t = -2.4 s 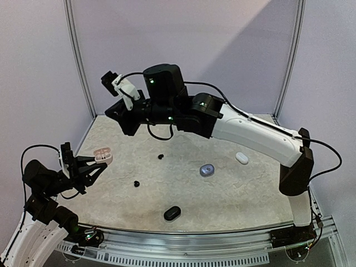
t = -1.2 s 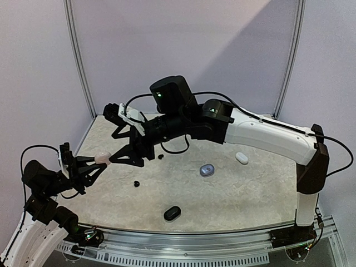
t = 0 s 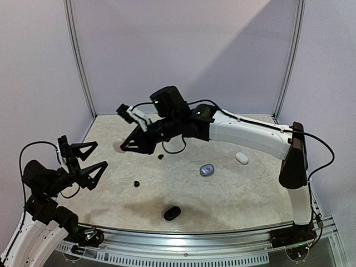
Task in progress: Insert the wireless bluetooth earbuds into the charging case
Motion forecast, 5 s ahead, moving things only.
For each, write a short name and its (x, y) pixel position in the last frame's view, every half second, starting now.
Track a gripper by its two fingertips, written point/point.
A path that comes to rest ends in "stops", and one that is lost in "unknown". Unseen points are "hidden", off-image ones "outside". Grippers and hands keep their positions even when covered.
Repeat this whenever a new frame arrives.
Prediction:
pink charging case: (120, 146) (201, 149) (212, 157) (212, 158) (212, 158) hidden hidden hidden hidden hidden hidden
robot's left gripper: (96, 143)/(106, 163) (94, 142)/(105, 159) (94, 142)/(105, 160) (94, 142)/(105, 161) (94, 142)/(105, 161) (94, 142)/(105, 161) (95, 143)/(105, 161) (98, 145)/(105, 155) (104, 149)/(109, 159) (105, 150)/(107, 157) (106, 153)/(107, 156)
robot's right gripper: (124, 146)/(126, 143) (199, 148)/(203, 149) (210, 156)/(215, 157) (208, 147)/(224, 145) (163, 184)/(161, 158) (176, 219)/(167, 200) (175, 218)/(171, 210) (153, 184)/(152, 173) (120, 149)/(121, 136) (112, 156)/(111, 143) (111, 159)/(110, 147)

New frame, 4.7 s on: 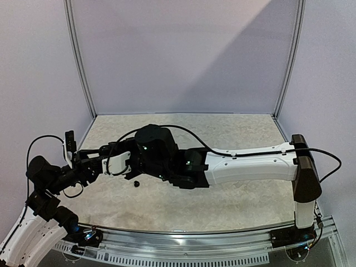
robot's left gripper: (105, 151)/(108, 157) (106, 153)/(107, 156) (104, 157)/(105, 162) (104, 158)/(105, 164) (104, 158)/(105, 164) (104, 157)/(105, 165) (104, 155)/(105, 164) (103, 156)/(104, 164) stops
robot's right gripper: (111, 157)/(110, 145) (111, 159)/(110, 147) (116, 160)/(117, 132) (114, 169)/(113, 153) (115, 166)/(115, 161) (114, 159)/(113, 153) (113, 160)/(113, 154) (113, 159)/(113, 153) (113, 162)/(112, 156) (112, 165)/(112, 153) (108, 163)/(109, 149)

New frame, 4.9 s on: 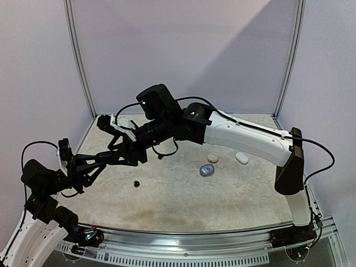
black charging case: (107, 157) (107, 158) (107, 156) (106, 152) (104, 144) (102, 142) (101, 140) stops
robot's left gripper: (104, 158)/(104, 164) (104, 159)/(105, 165) (104, 159)/(105, 165) (105, 160)/(106, 166) (100, 148)/(102, 152) (97, 145)/(100, 147) stops
robot's right gripper: (108, 163)/(109, 149) (108, 162)/(109, 152) (108, 158)/(110, 150) (108, 150)/(111, 145) (115, 128)/(120, 122) (142, 124)/(153, 118) (155, 153)/(166, 147) (158, 156)/(165, 152) (162, 159)/(166, 157) (174, 177)/(178, 174) (175, 196)/(185, 191)

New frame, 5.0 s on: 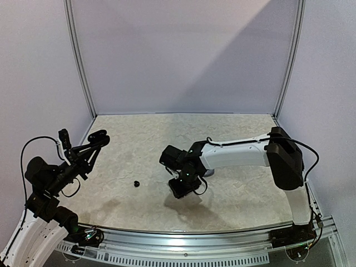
black charging case: (98, 139) (98, 139) (98, 139) (100, 139) (100, 140) (109, 155) (110, 160) (110, 163) (110, 166) (110, 165) (107, 159)
black earbud: hidden (184, 194) (184, 194) (182, 195) (179, 197) (143, 142) hidden hidden hidden hidden hidden
robot's left gripper: (96, 144)/(99, 147) (96, 144)/(99, 147) (96, 144)/(99, 147) (96, 145)/(99, 147) (97, 145)/(100, 147) (105, 157)/(106, 163) (105, 166)/(106, 173) (105, 167)/(105, 174) (105, 167)/(106, 174) (106, 167)/(106, 174) (103, 157)/(104, 163)
robot's right gripper: (176, 196)/(185, 191) (176, 173)/(180, 169) (187, 193)/(188, 190) (185, 195)/(185, 193) (182, 196)/(182, 196) (153, 146)/(153, 145) (118, 157)/(118, 156) (120, 161)/(120, 160) (119, 166)/(119, 165) (120, 168)/(119, 162) (115, 164)/(115, 152)

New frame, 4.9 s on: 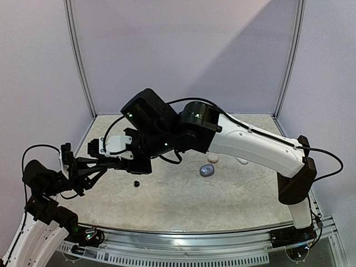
black charging case: (109, 161) (97, 145) (89, 135) stops
black earbud: (137, 184) (137, 184) (137, 184) hidden hidden hidden hidden hidden hidden (154, 202) (154, 202)
robot's left gripper: (104, 161)/(105, 167) (89, 142)/(93, 143) stops
robot's right gripper: (117, 167)/(116, 155) (129, 112)/(143, 94) (131, 176)/(142, 162) (128, 187)/(139, 175) (133, 185)/(138, 180) (136, 190)/(138, 186) (152, 205)/(151, 201) (149, 207)/(148, 198) (152, 190)/(154, 185) (156, 195)/(162, 192) (154, 201)/(160, 199)

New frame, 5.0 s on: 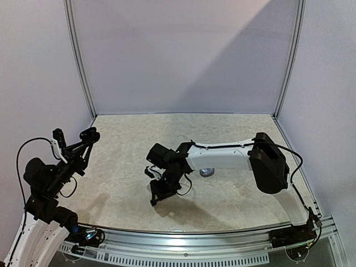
black charging case: (90, 135) (90, 135) (91, 136) (106, 155) (109, 164) (109, 166) (109, 166) (110, 166) (109, 166) (109, 164) (110, 167)
black earbud: (154, 202) (151, 204) (149, 208) (141, 143) hidden hidden hidden hidden hidden hidden hidden
robot's left gripper: (87, 141)/(91, 143) (87, 141)/(91, 143) (89, 142)/(92, 144) (102, 158)/(104, 164) (105, 167)/(105, 174) stops
robot's right gripper: (154, 201)/(160, 199) (151, 202)/(153, 201) (150, 205)/(150, 205) (142, 142)/(142, 141) (104, 157)/(104, 156) (100, 165)/(100, 164) (104, 166)/(104, 165) (105, 167)/(104, 162) (103, 172)/(102, 160) (106, 116)/(107, 115) (105, 161)/(105, 161)

